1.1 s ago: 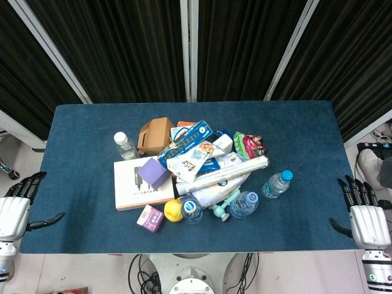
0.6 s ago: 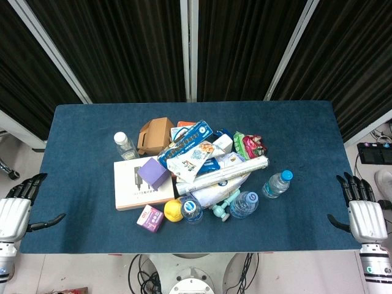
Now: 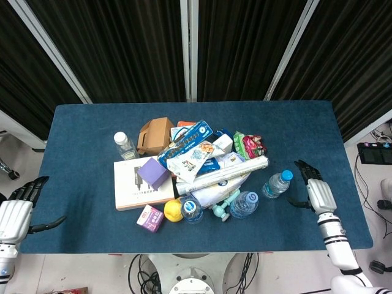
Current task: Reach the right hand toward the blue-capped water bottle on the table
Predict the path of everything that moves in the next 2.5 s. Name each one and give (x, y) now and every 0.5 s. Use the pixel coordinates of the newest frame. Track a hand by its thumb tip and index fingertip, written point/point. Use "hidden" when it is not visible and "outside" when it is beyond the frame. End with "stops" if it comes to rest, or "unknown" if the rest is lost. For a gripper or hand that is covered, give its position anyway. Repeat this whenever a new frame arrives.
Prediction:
blue-capped water bottle: (276, 185) (274, 183) (273, 184) (278, 172) (254, 155) (216, 147)
right robot hand: (288, 198)/(295, 162) (269, 195)/(274, 162) (267, 194)/(269, 175) (270, 181)/(272, 162) (243, 166)/(245, 143) (207, 159)/(208, 136)

